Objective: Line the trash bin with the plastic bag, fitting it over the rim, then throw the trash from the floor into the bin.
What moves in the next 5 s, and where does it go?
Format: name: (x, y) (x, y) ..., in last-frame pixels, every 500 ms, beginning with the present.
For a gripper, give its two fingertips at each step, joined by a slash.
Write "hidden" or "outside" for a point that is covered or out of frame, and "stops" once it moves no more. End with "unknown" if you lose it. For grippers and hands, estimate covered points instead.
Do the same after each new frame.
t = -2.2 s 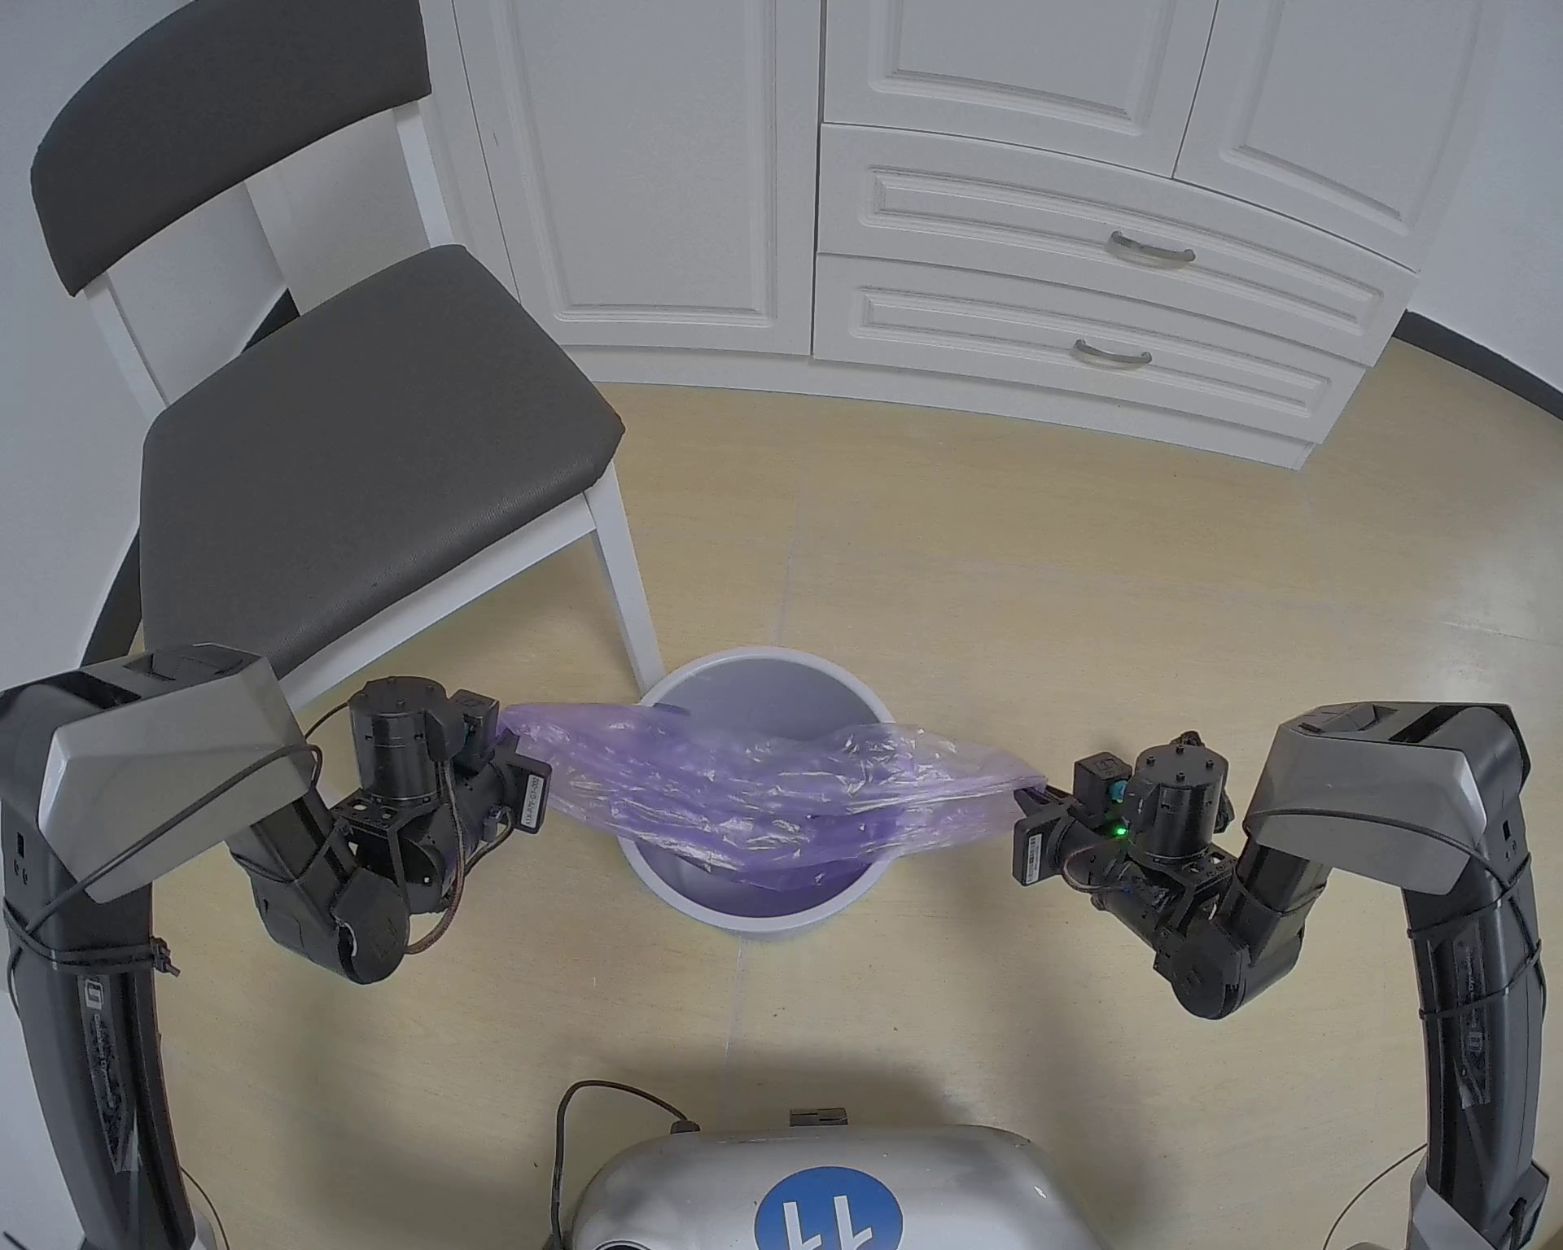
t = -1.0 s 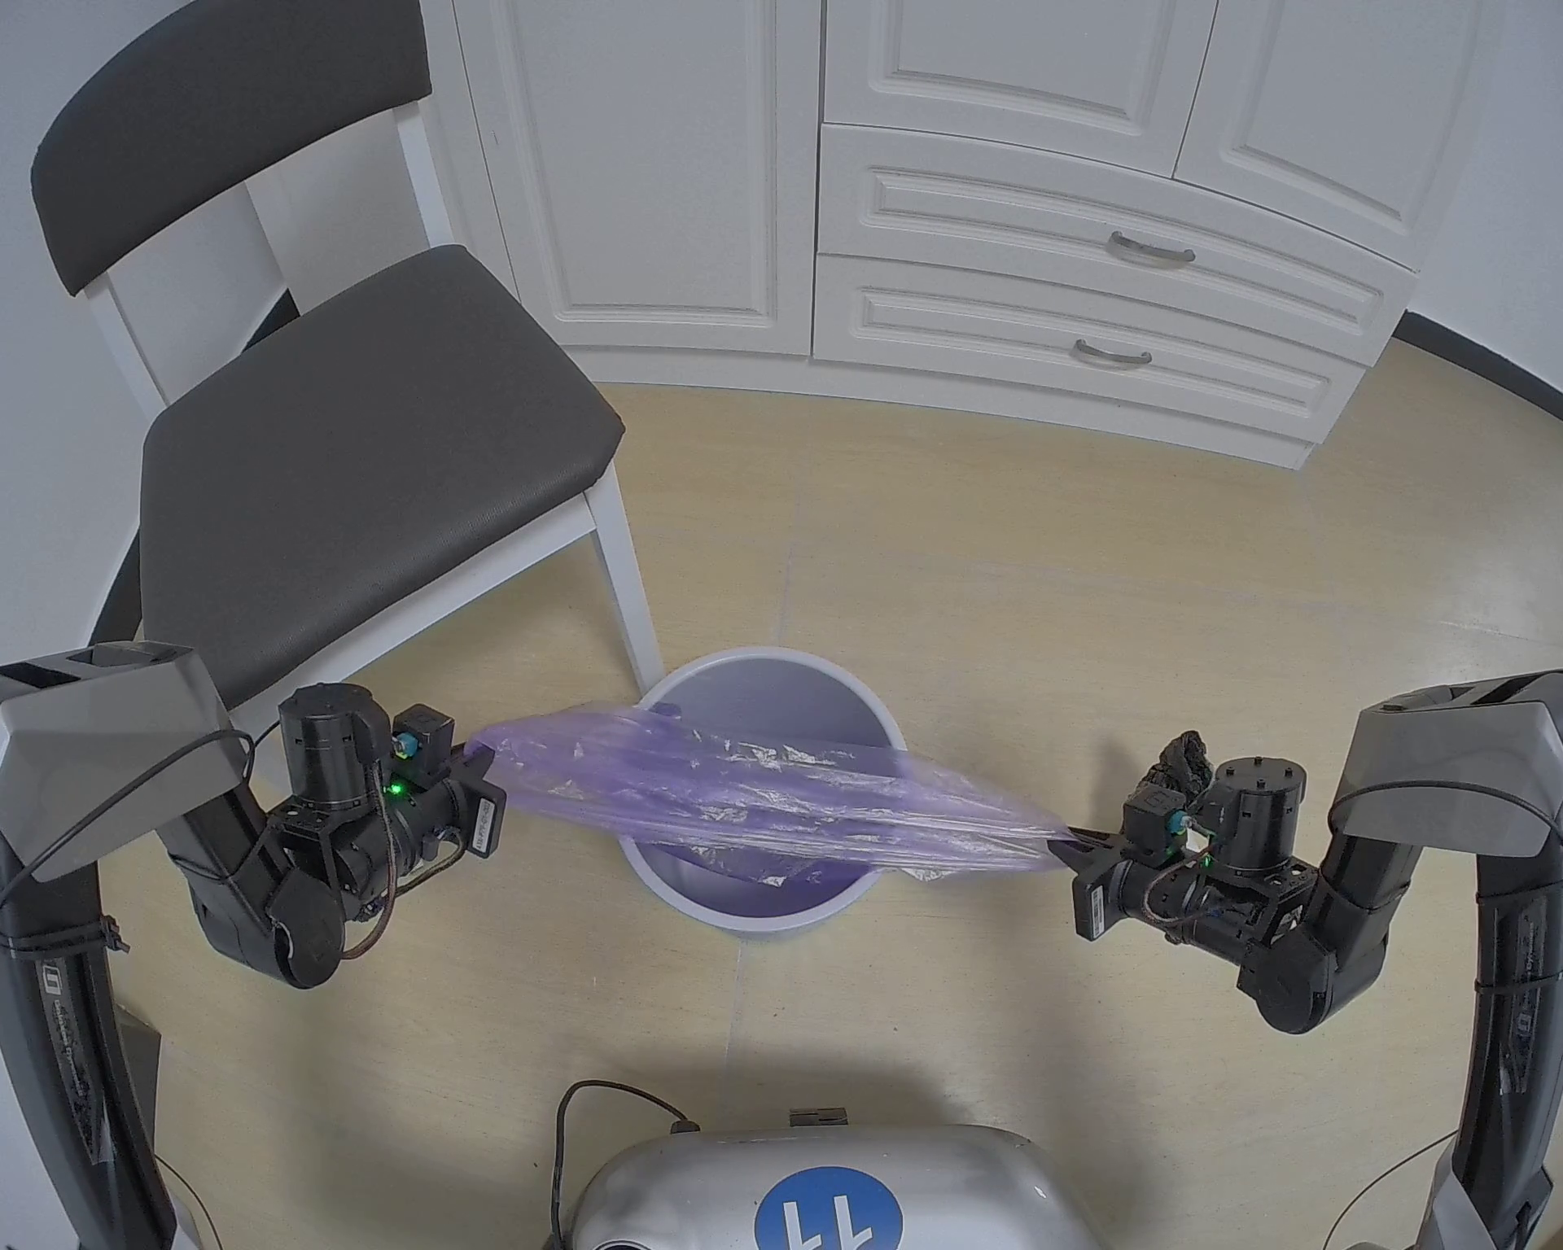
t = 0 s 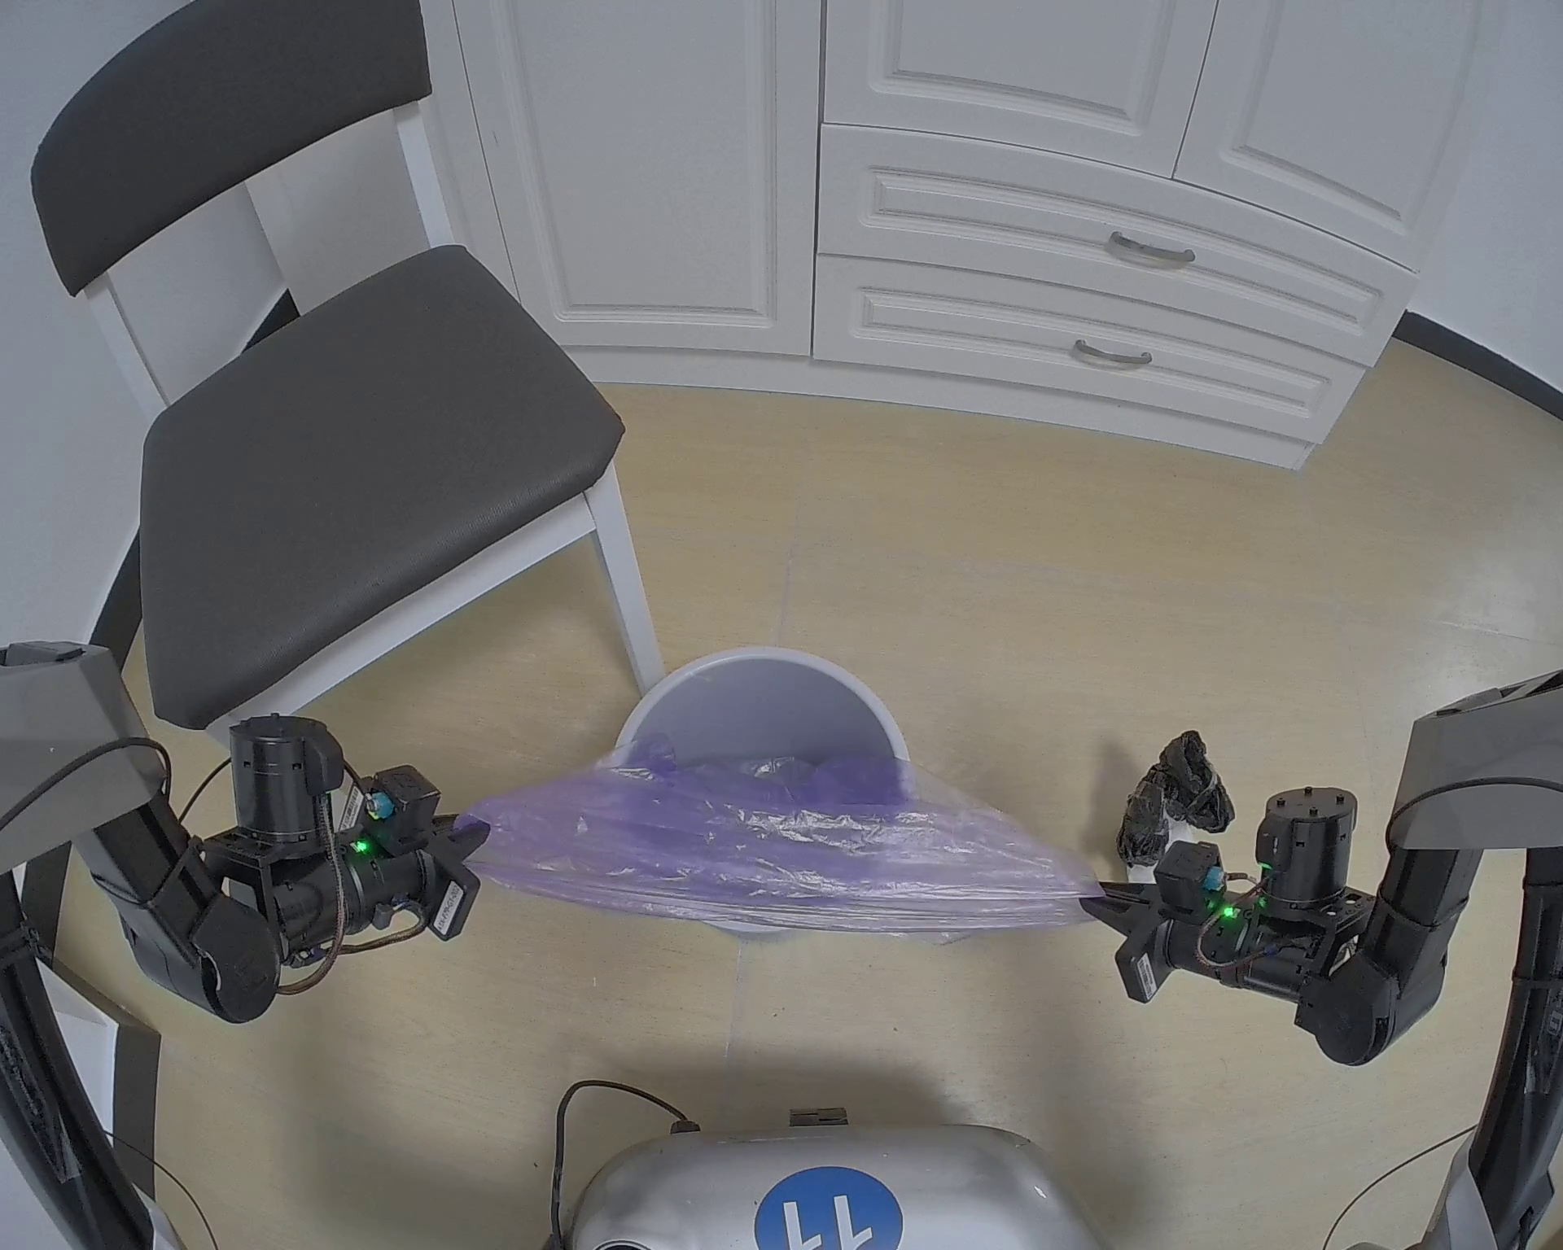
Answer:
robot's left gripper: (477, 825)/(482, 829) (491, 845)/(496, 849) (497, 803)/(502, 806) (489, 797)/(495, 800) (461, 836)/(466, 840) (477, 833)/(482, 837) (543, 753)/(549, 755) (554, 723)/(560, 724) (515, 707)/(570, 715) (483, 716)/(595, 737) (473, 712)/(586, 733)
robot's right gripper: (1086, 902)/(1090, 897) (1083, 926)/(1087, 921) (1074, 906)/(1078, 902) (1111, 875)/(1115, 871) (1137, 901)/(1141, 896) (1136, 903)/(1140, 898) (1113, 871)/(1117, 866) (973, 847)/(1062, 788) (839, 920)/(960, 837) (753, 947)/(859, 833) (727, 934)/(819, 829)

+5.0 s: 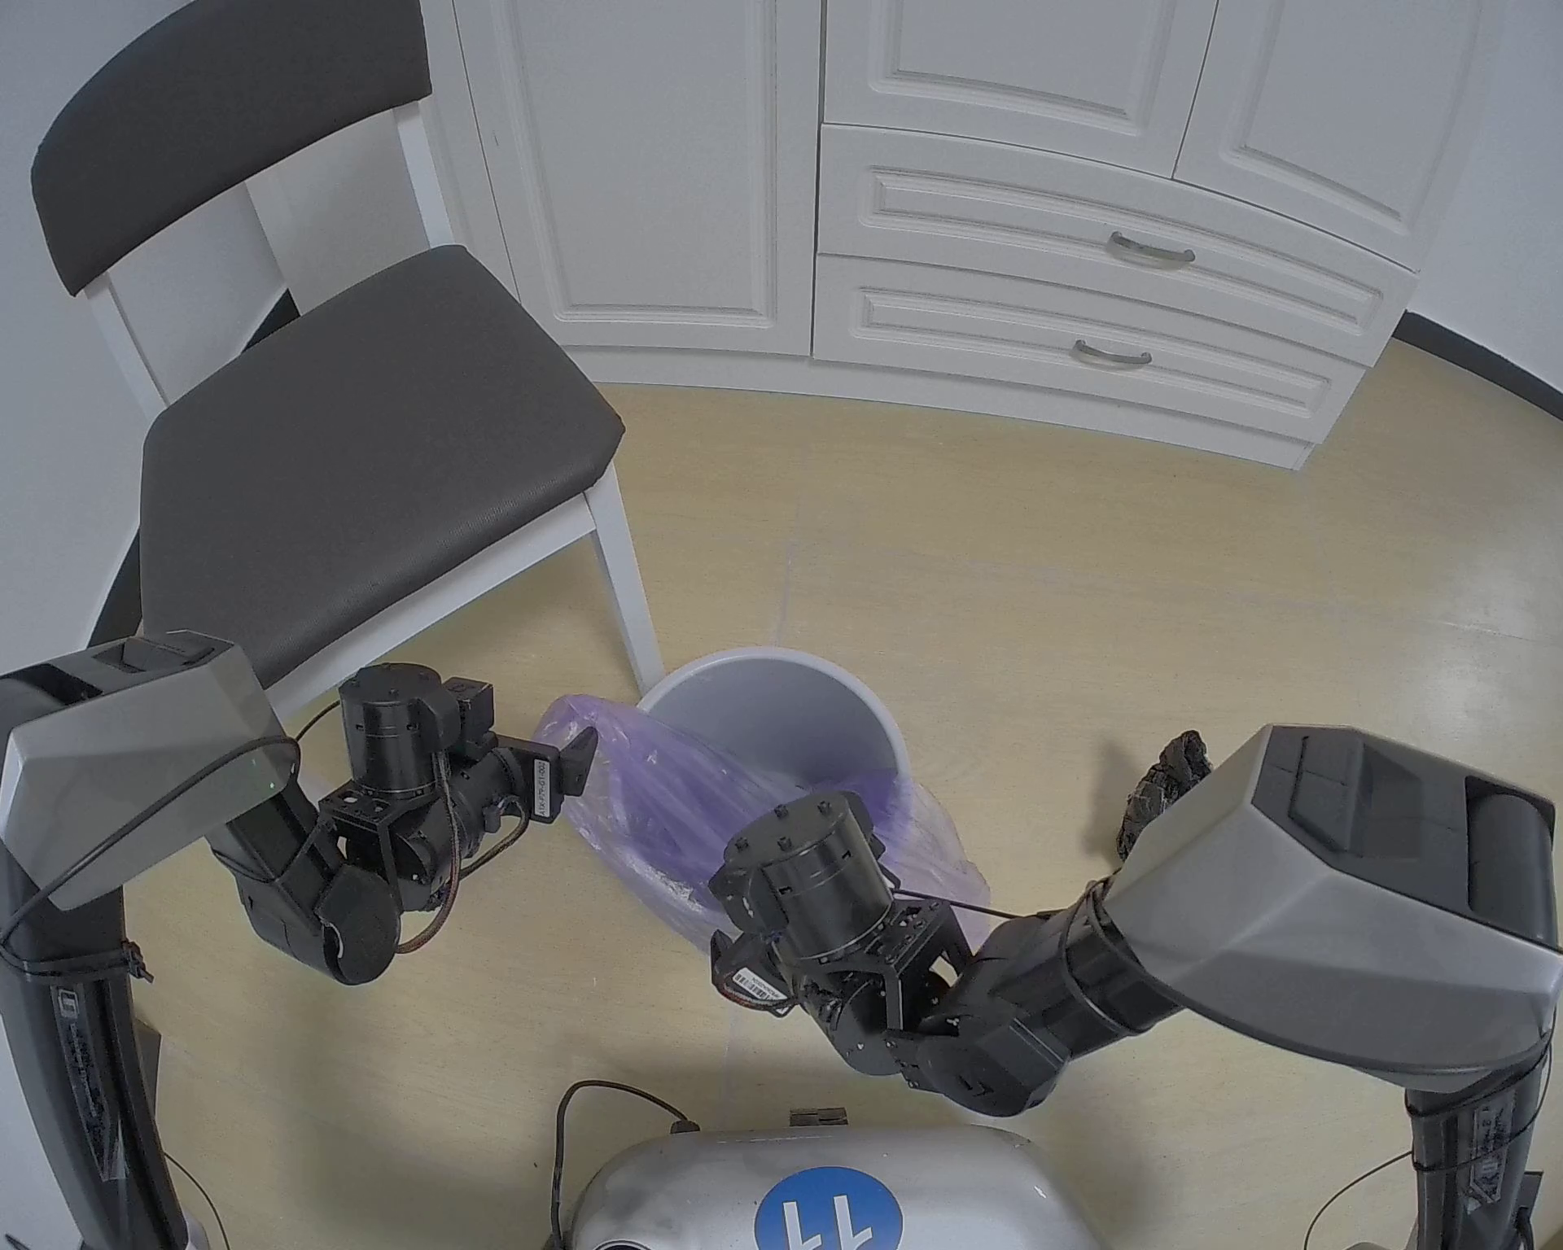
purple plastic bag: (755, 837) (755, 835) (769, 810) (772, 779) (772, 749) stops
robot's left gripper: (473, 712)/(586, 733) (470, 707)/(583, 729) (463, 701)/(576, 721) (463, 689)/(576, 708) (467, 680)/(582, 699) (468, 685)/(584, 705) (474, 691)/(589, 712) (498, 690)/(612, 698) (504, 685)/(615, 686) (500, 666)/(607, 652) (498, 667)/(606, 652)
robot's right gripper: (727, 934)/(819, 829) (778, 838)/(783, 833) (785, 675)/(790, 671) (809, 604)/(815, 602) (835, 553)/(853, 549) (764, 591)/(884, 550) (821, 707)/(950, 685) (901, 790)/(1030, 809) (908, 742)/(1022, 775) (932, 683)/(1034, 729) (924, 658)/(1020, 711)

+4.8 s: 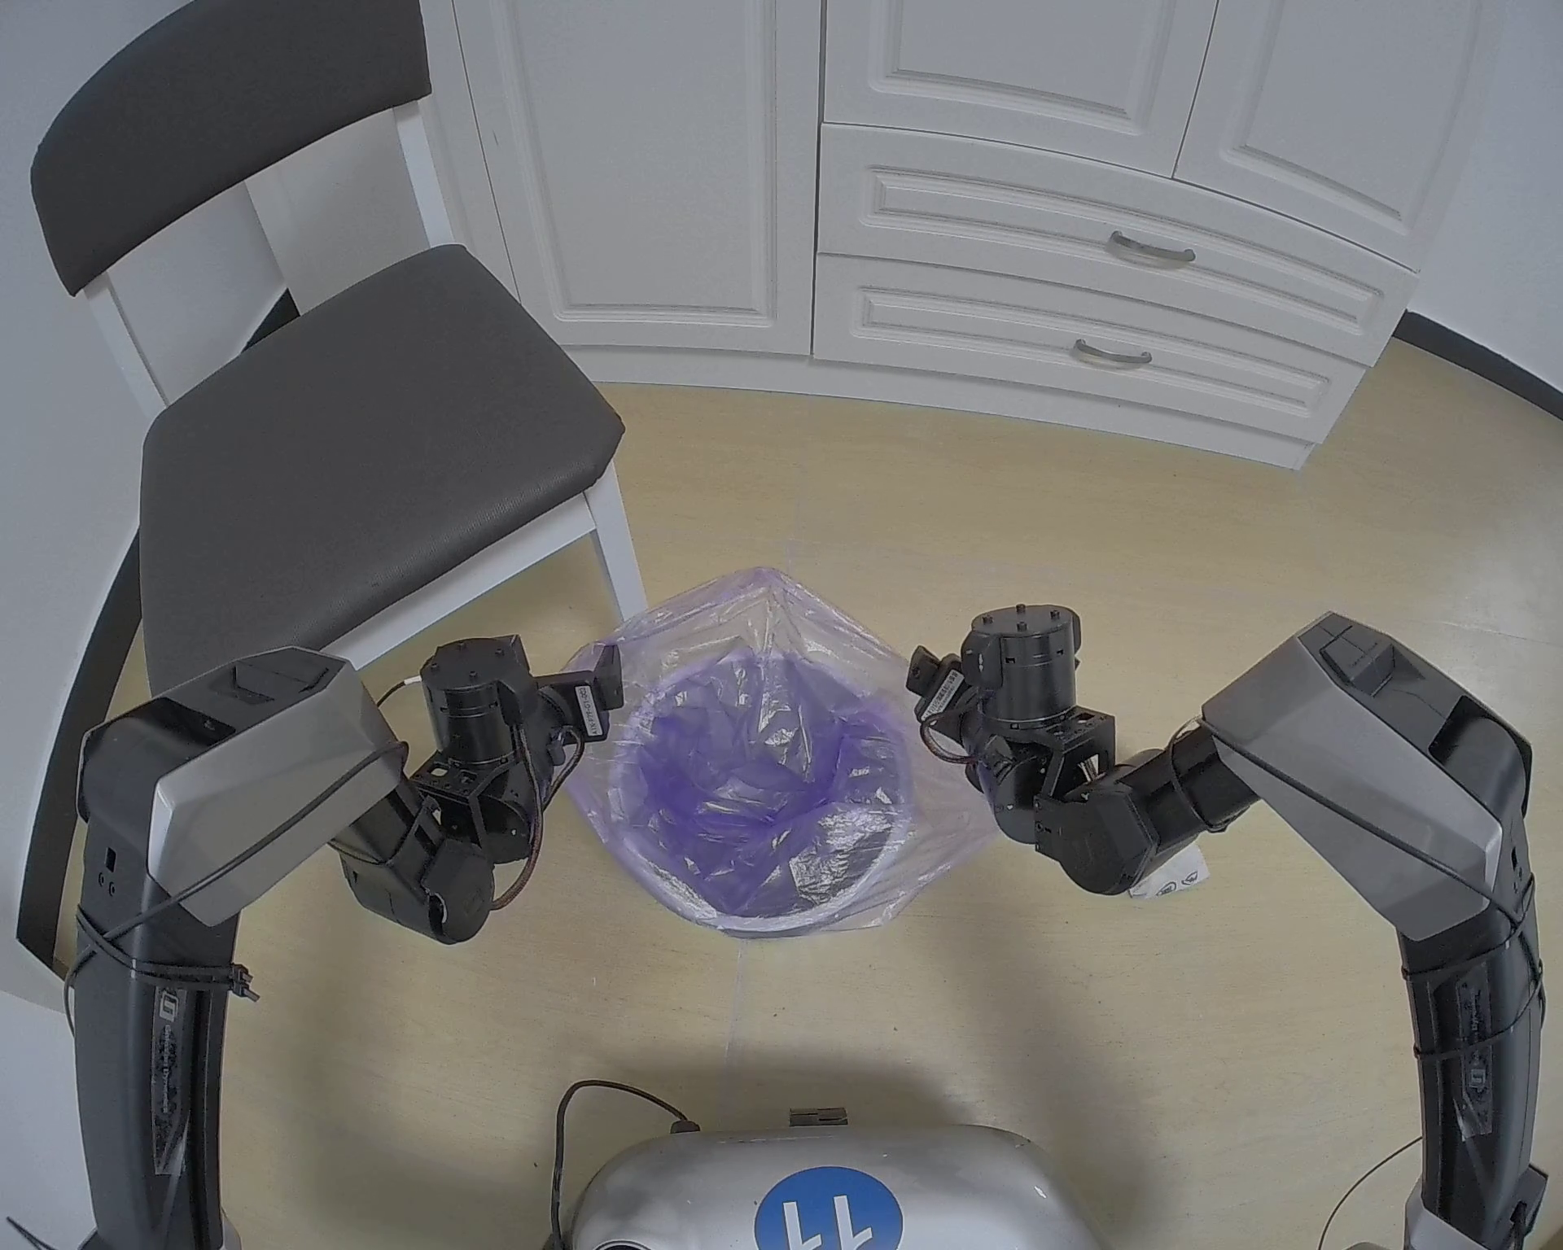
purple plastic bag: (769, 759) (769, 763) (768, 770) (763, 790) (758, 807) (757, 809) (753, 806) (748, 808) (745, 808) (750, 801) (773, 783)
robot's left gripper: (498, 666)/(606, 651) (493, 664)/(600, 648) (486, 679)/(591, 663) (480, 731)/(585, 722) (462, 757)/(566, 752) (457, 764)/(561, 760) (462, 718)/(571, 704) (467, 715)/(578, 702) (461, 701)/(574, 689) (452, 682)/(568, 669) (457, 684)/(574, 672)
robot's right gripper: (926, 656)/(1023, 708) (926, 667)/(1026, 718) (911, 713)/(1018, 757) (923, 717)/(1021, 765) (923, 726)/(1017, 776) (928, 735)/(1021, 784) (907, 710)/(1008, 761) (788, 737)/(915, 734) (747, 724)/(863, 677) (775, 657)/(887, 619) (830, 628)/(939, 600)

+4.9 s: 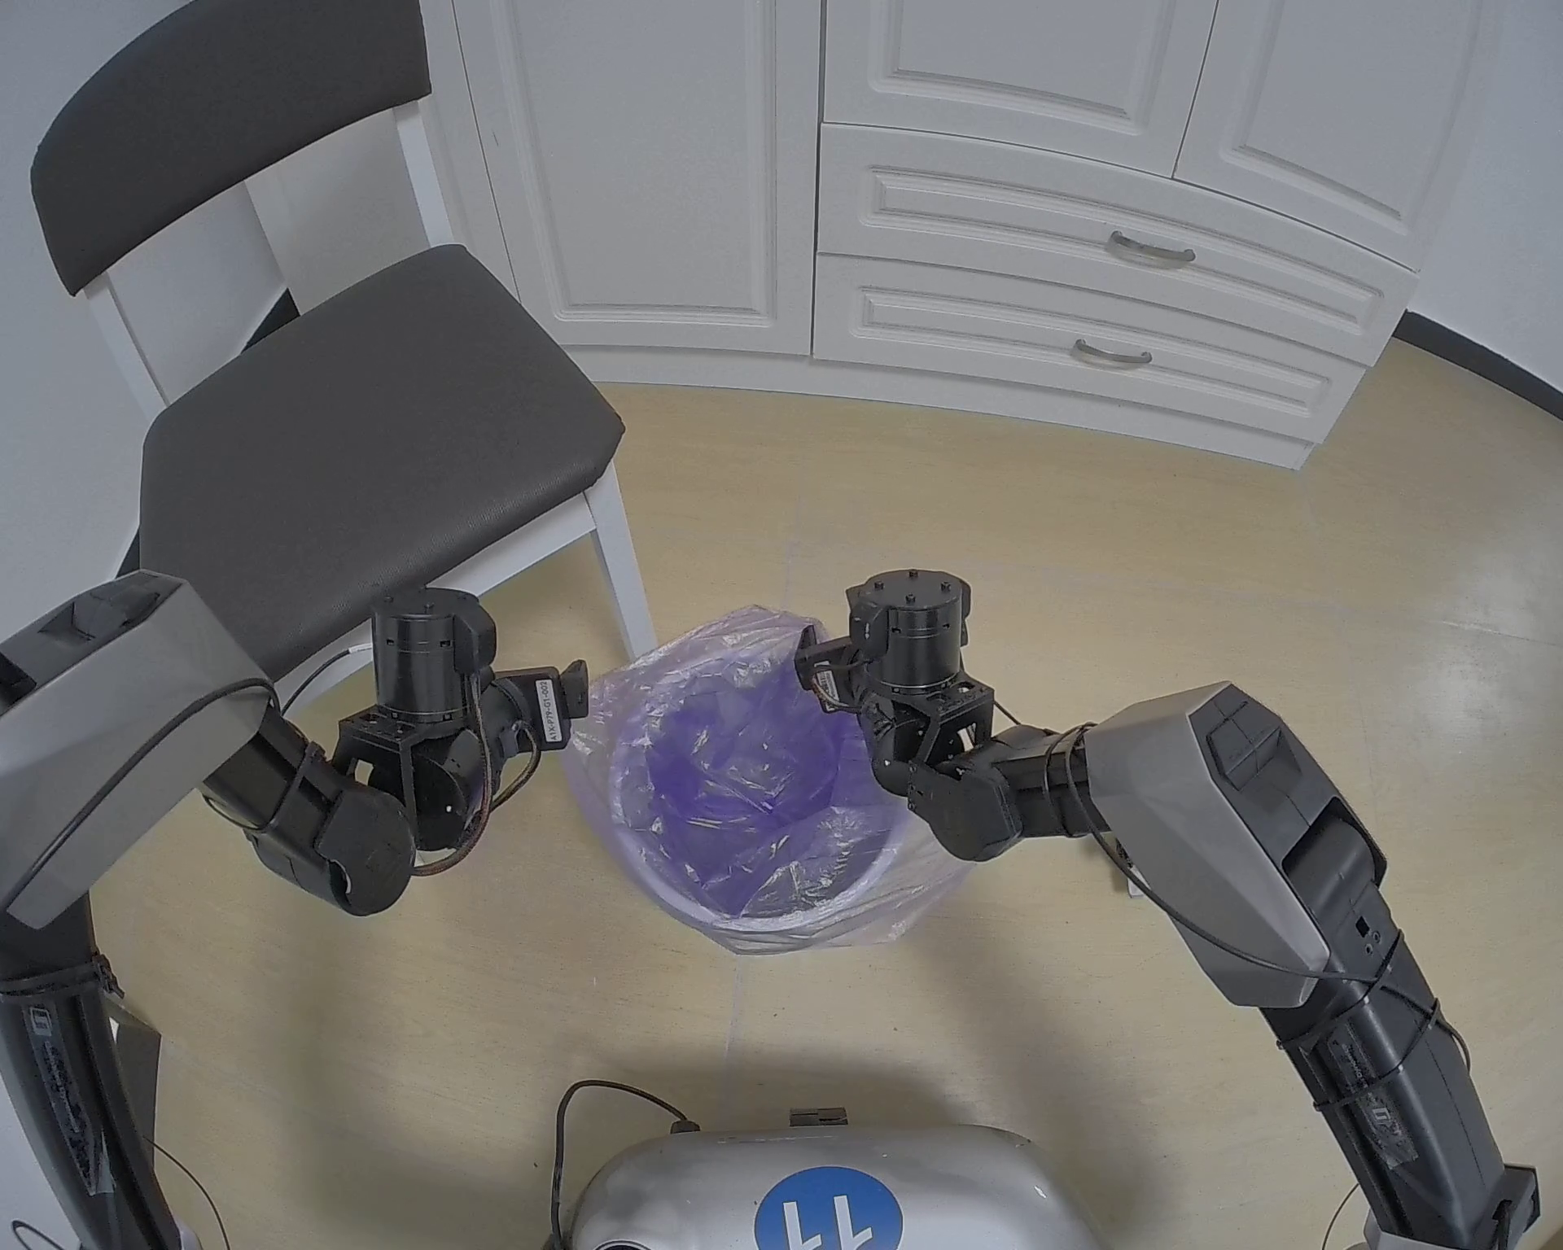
purple plastic bag: (769, 784) (783, 780) (779, 788) (779, 798) (777, 798) (775, 798) (773, 795) (772, 794) (775, 796) (779, 809) (781, 813)
robot's left gripper: (457, 682)/(574, 669) (463, 701)/(578, 690) (464, 710)/(577, 699) (469, 713)/(582, 704) (473, 712)/(586, 703) (480, 719)/(591, 711) (479, 728)/(590, 720) (480, 735)/(589, 727) (483, 742)/(589, 733) (487, 764)/(588, 752) (483, 789)/(583, 777)
robot's right gripper: (817, 632)/(927, 601) (845, 614)/(955, 595) (820, 612)/(939, 594) (834, 638)/(962, 646) (934, 659)/(1044, 709) (917, 715)/(1024, 759) (878, 743)/(986, 782) (904, 707)/(1005, 751) (913, 698)/(1009, 746) (929, 706)/(1021, 753) (936, 709)/(1025, 757)

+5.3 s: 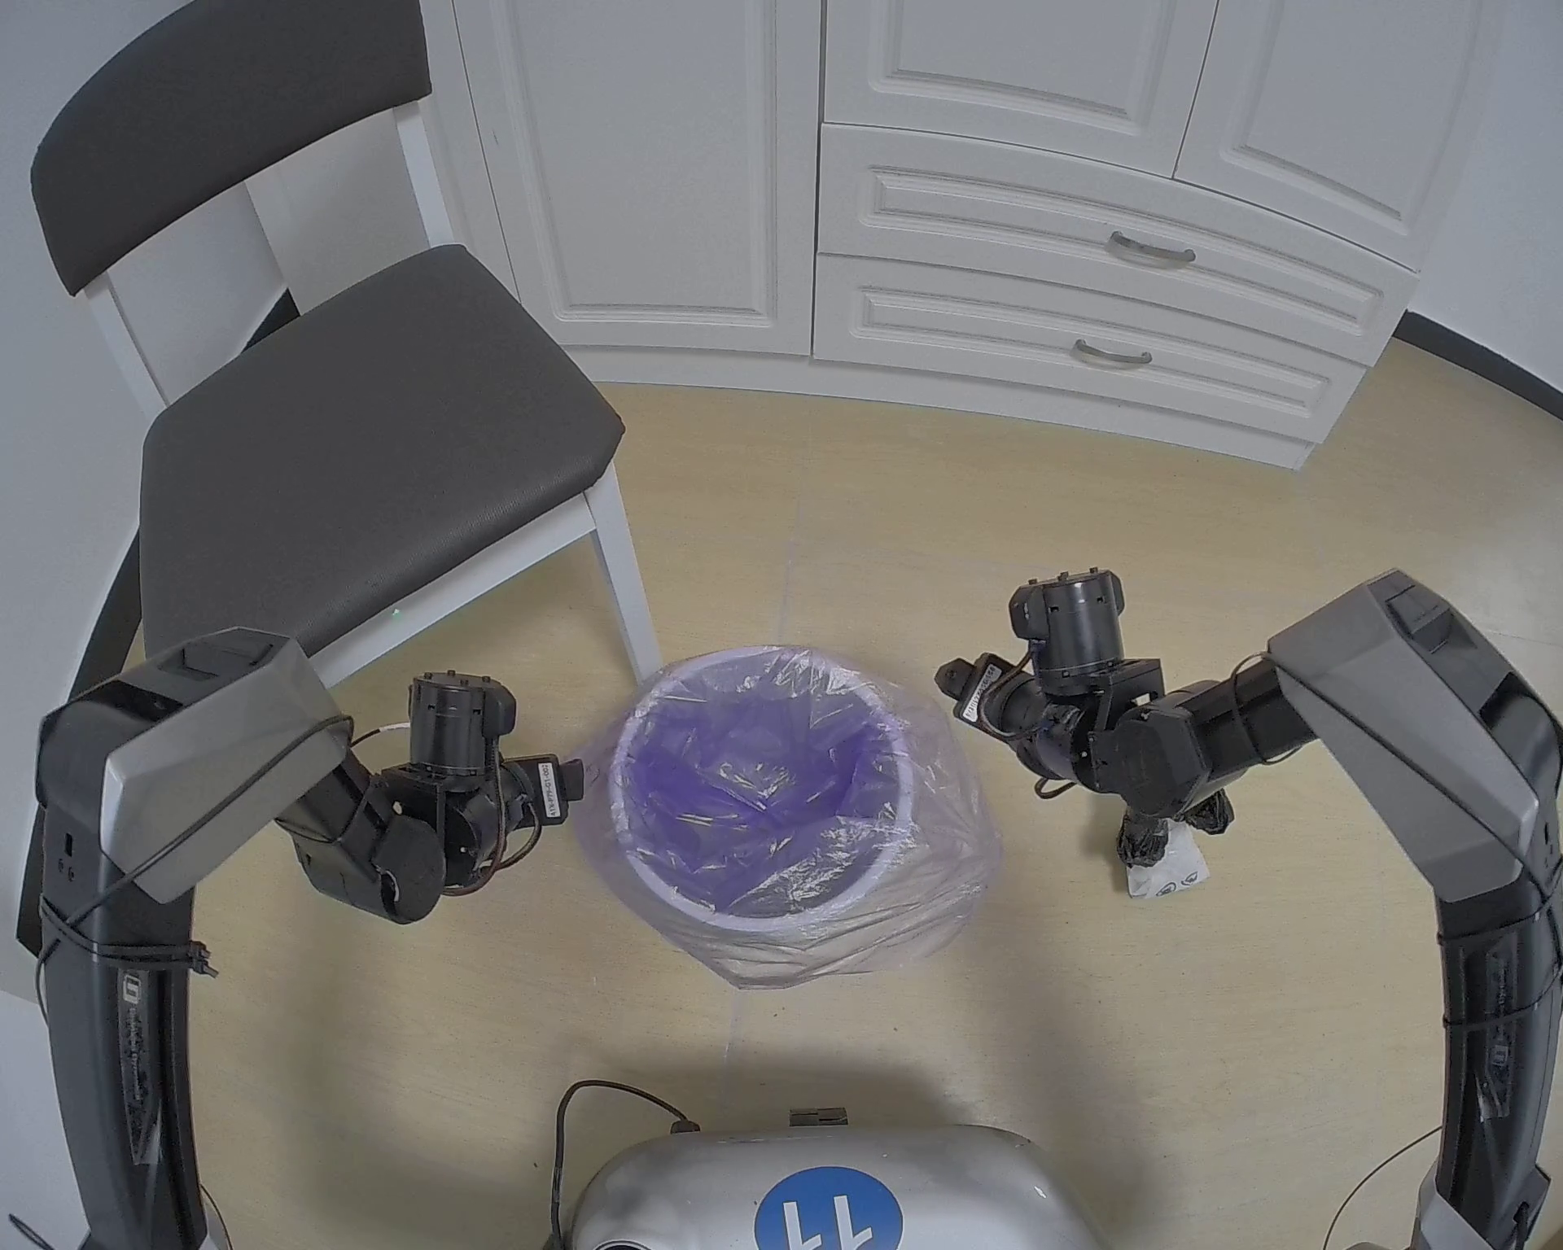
robot's left gripper: (470, 778)/(572, 767) (448, 809)/(550, 829) (493, 837)/(591, 867) (530, 864)/(629, 881) (533, 880)/(632, 894) (464, 844)/(553, 865) (493, 800)/(585, 790) (524, 841)/(617, 833) (514, 842)/(609, 826) (437, 826)/(544, 825) (480, 779)/(601, 796)
robot's right gripper: (949, 680)/(1042, 730) (970, 806)/(1073, 815) (945, 844)/(1045, 854) (933, 848)/(1030, 862) (942, 845)/(1036, 861) (949, 859)/(1045, 873) (947, 850)/(1044, 864) (947, 845)/(1044, 860) (952, 845)/(1051, 857) (990, 825)/(1096, 822) (982, 827)/(1088, 822)

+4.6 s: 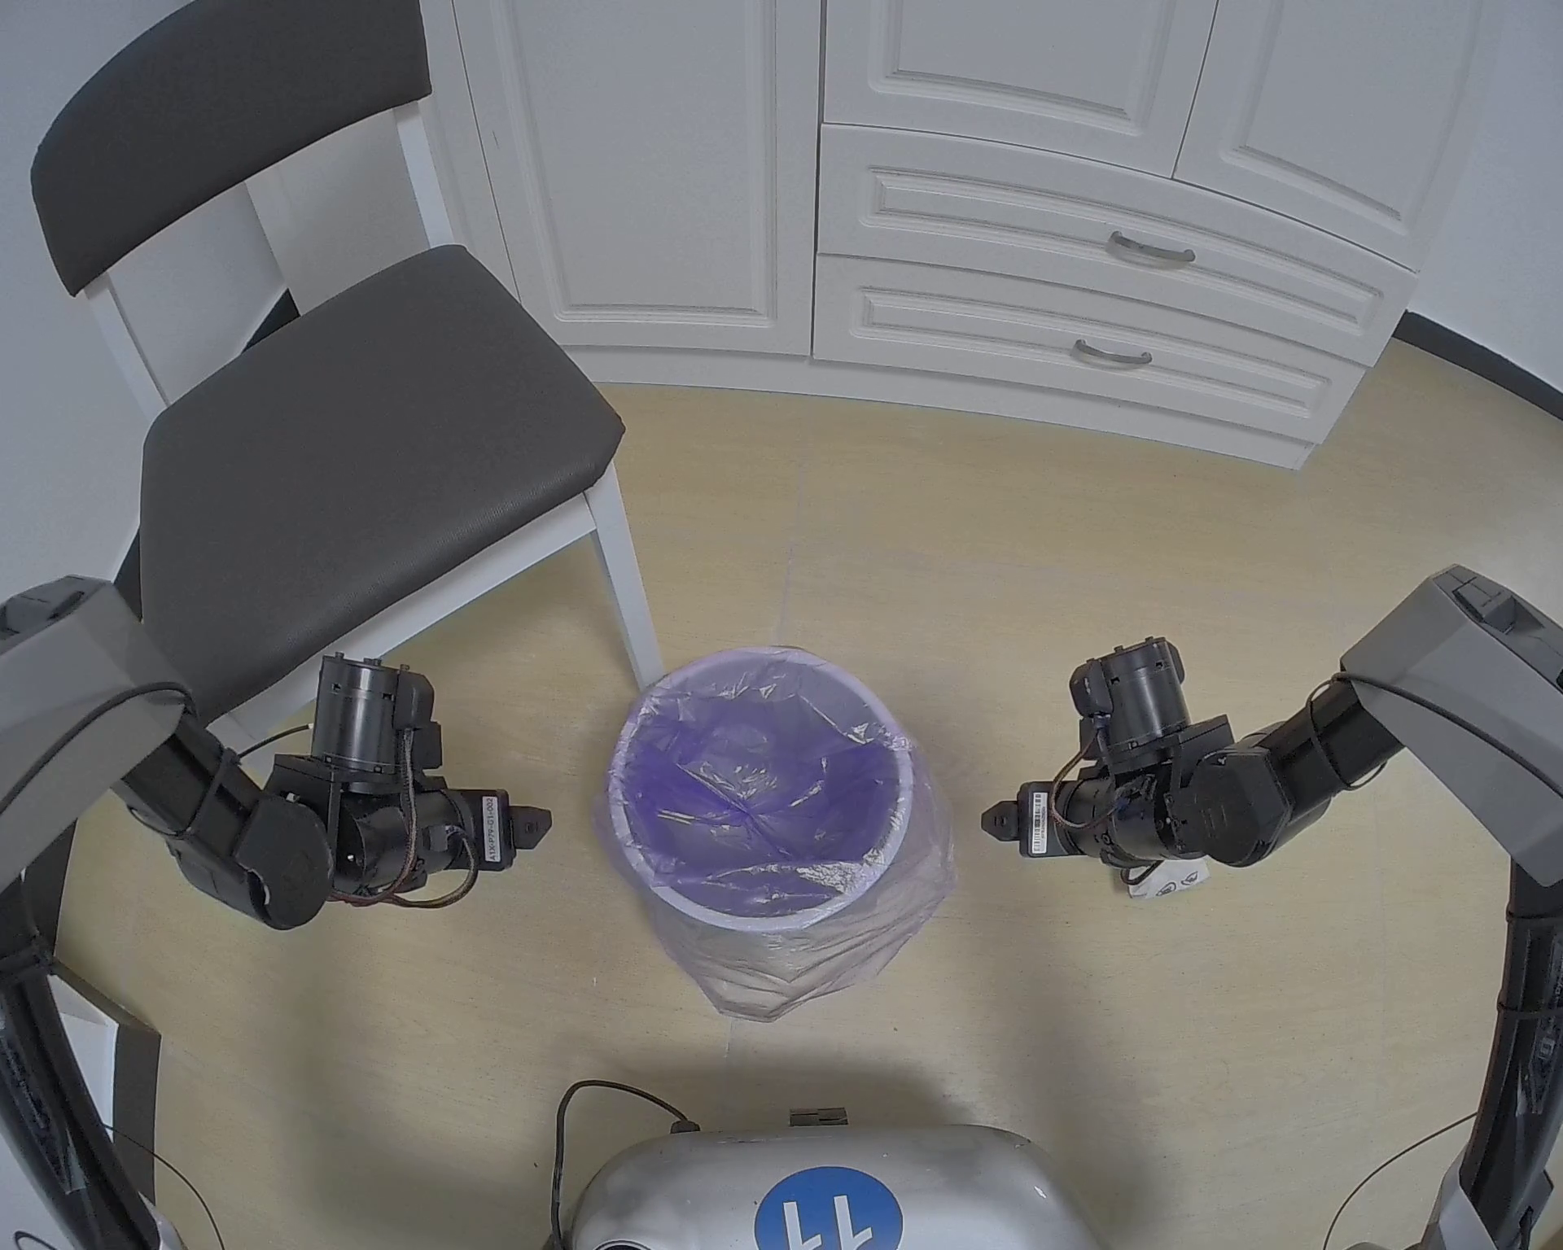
robot's left gripper: (432, 815)/(543, 818) (491, 775)/(613, 794) (562, 750)/(685, 774) (644, 744)/(761, 774) (682, 800)/(791, 837) (686, 834)/(801, 867) (653, 770)/(762, 823) (626, 790)/(725, 857) (621, 785)/(723, 855) (654, 723)/(755, 789) (694, 704)/(793, 762)

